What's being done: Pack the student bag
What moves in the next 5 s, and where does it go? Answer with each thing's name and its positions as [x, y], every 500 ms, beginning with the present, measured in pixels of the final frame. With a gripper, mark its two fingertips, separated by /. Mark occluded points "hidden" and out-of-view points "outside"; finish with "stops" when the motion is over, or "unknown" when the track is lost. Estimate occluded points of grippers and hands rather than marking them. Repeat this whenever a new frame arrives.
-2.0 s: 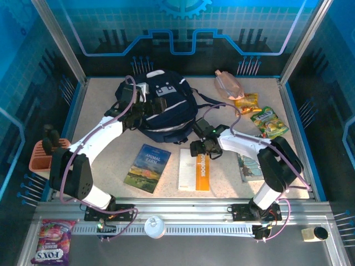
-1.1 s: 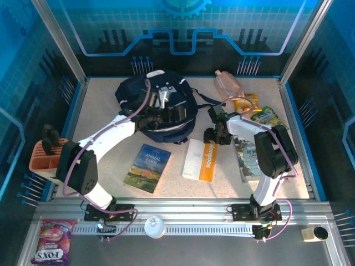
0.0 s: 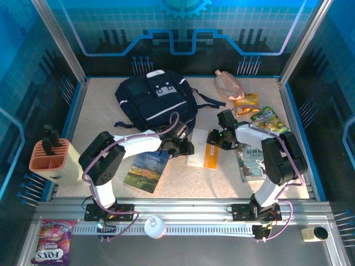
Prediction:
white and orange notebook: [204, 149] [203, 149] [203, 149] [209, 150] [210, 150] [209, 149] [210, 149] [208, 143] [177, 111] [174, 106] [171, 100]
left gripper: [194, 148]/[189, 154] [195, 147]/[188, 154] [197, 146]/[187, 155] [201, 146]/[195, 154] [202, 144]/[196, 153] [201, 144]/[195, 152] [202, 144]/[200, 149] [201, 137]/[200, 141] [171, 110]/[170, 114] [169, 108]/[168, 111] [166, 105]/[165, 109]
right gripper: [207, 138]/[215, 146] [207, 140]/[215, 148] [206, 142]/[216, 150] [211, 141]/[221, 150] [213, 141]/[223, 151] [213, 141]/[223, 151] [213, 141]/[223, 151] [217, 136]/[227, 147] [212, 120]/[220, 134] [201, 113]/[206, 125] [190, 106]/[193, 117]

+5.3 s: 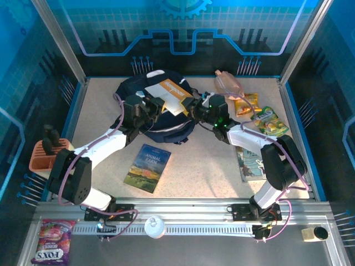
navy blue backpack: [158, 106] [158, 106] [158, 106] [158, 106] [158, 106] [158, 106] [159, 106] [161, 107] stops
white and orange notebook: [169, 97] [180, 98] [202, 101] [216, 103] [217, 103] [217, 106] [218, 108] [196, 107] [177, 104] hidden hidden
left gripper: [164, 103]/[164, 108] [165, 103]/[160, 114] [177, 112]/[174, 119] [184, 118]/[181, 123] [181, 120]/[178, 125] [179, 117]/[177, 120] [176, 107]/[175, 110] [177, 103]/[176, 106] [178, 101]/[176, 104] [177, 100]/[175, 103] [174, 99]/[173, 103]
right gripper: [184, 102]/[185, 112] [190, 104]/[192, 109] [209, 107]/[212, 112] [221, 110]/[224, 114] [221, 111]/[224, 114] [222, 113]/[224, 117] [222, 115]/[225, 119] [204, 113]/[206, 117] [186, 110]/[189, 114] [180, 108]/[182, 115] [181, 107]/[184, 117]

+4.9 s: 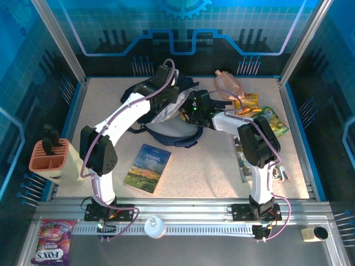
navy blue backpack: [164, 110] [156, 108] stops
Animal Farm book: [148, 168] [148, 168] [148, 168] [148, 168] [157, 166] [163, 165] [165, 165] [180, 163] [207, 157] [208, 156] [210, 154]
left gripper: [176, 99]/[174, 102] [169, 103]/[168, 107] [168, 105]/[167, 112] [143, 99]/[143, 106] [144, 99]/[144, 106] [146, 100]/[146, 107] [146, 100]/[146, 107] [150, 101]/[150, 108] [168, 108]/[167, 115] [194, 123]/[192, 130] [200, 133]/[196, 140]
right gripper: [178, 106]/[181, 116] [193, 111]/[197, 118] [188, 134]/[189, 141] [155, 155]/[160, 163] [168, 153]/[172, 162] [173, 152]/[178, 160] [169, 154]/[173, 162] [181, 153]/[184, 162] [207, 140]/[208, 148] [208, 133]/[209, 141] [215, 132]/[215, 140]

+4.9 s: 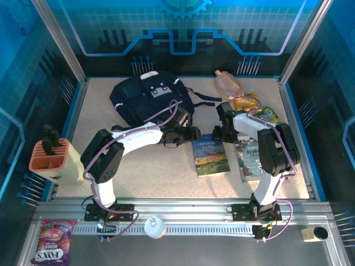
Animal Farm book: [210, 155] [211, 152] [211, 152] [212, 151] [214, 149] [213, 149] [208, 139] [181, 106] [171, 101] [172, 96] [175, 97]
left gripper: [200, 132]/[196, 139] [201, 138]/[195, 146] [203, 141]/[195, 148] [205, 142]/[197, 149] [207, 136]/[206, 143] [207, 140]/[206, 146] [201, 131]/[201, 136] [172, 103]/[172, 108] [164, 102]/[164, 106] [167, 98]/[165, 103] [168, 99]/[166, 105]
right gripper: [214, 132]/[214, 140] [220, 132]/[220, 140] [221, 135]/[220, 143] [223, 137]/[221, 145] [225, 136]/[223, 145] [225, 136]/[224, 145] [221, 134]/[230, 144] [215, 119]/[224, 132] [196, 111]/[202, 126] [183, 103]/[186, 116] [186, 103]/[190, 114]

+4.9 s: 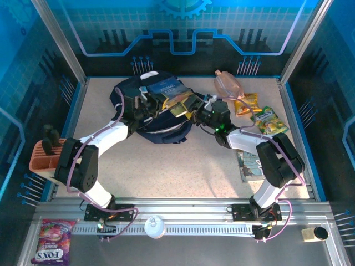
navy blue backpack: [154, 106] [154, 106] [154, 106] [154, 106] [154, 106] [154, 106] [154, 107] [156, 108] [160, 110] [162, 113] [162, 113]
Animal Farm book: [172, 96] [188, 100] [204, 103] [217, 106] [217, 107] [217, 107] [217, 108] [220, 111] [203, 112] [179, 110] [168, 108]
left gripper: [167, 98]/[165, 104] [172, 103]/[170, 109] [177, 108]/[174, 115] [181, 113]/[178, 121] [181, 118]/[176, 125] [179, 119]/[175, 125] [176, 117]/[174, 121] [175, 109]/[173, 112] [176, 105]/[173, 109] [175, 104]/[173, 108] [172, 103]/[170, 107]
right gripper: [184, 103]/[187, 114] [197, 107]/[200, 116] [211, 111]/[214, 117] [222, 115]/[225, 119] [222, 115]/[225, 119] [222, 116]/[225, 120] [222, 117]/[225, 121] [224, 119]/[227, 123] [211, 119]/[213, 123] [188, 116]/[191, 120] [176, 114]/[180, 120]

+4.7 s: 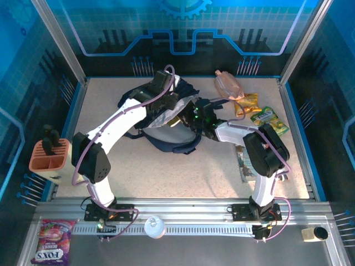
navy blue backpack: [163, 114] [161, 113] [160, 113] [159, 113] [155, 113] [151, 114] stops
Animal Farm book: [171, 108] [165, 109] [161, 109] [160, 108] [161, 108] hidden hidden hidden hidden hidden hidden
grey-green illustrated book: [257, 157] [257, 157] [257, 157] [257, 157] [257, 157] [257, 157] [257, 157] [237, 149] [225, 145] stops
left gripper: [175, 104]/[172, 108] [169, 102]/[168, 106] [165, 100]/[164, 104] [166, 100]/[165, 104] [165, 104]/[164, 109] [170, 108]/[169, 116] [187, 107]/[187, 114] [206, 117]/[205, 124] [212, 130]/[203, 139] [213, 133]/[203, 142] [214, 135]/[206, 144]
right gripper: [179, 115]/[182, 119] [175, 114]/[179, 122] [171, 114]/[175, 124] [172, 115]/[176, 124] [192, 117]/[198, 127] [228, 128]/[233, 134] [235, 139]/[240, 145] [220, 131]/[230, 142] [225, 124]/[233, 134] [226, 130]/[235, 142] [227, 132]/[236, 146]

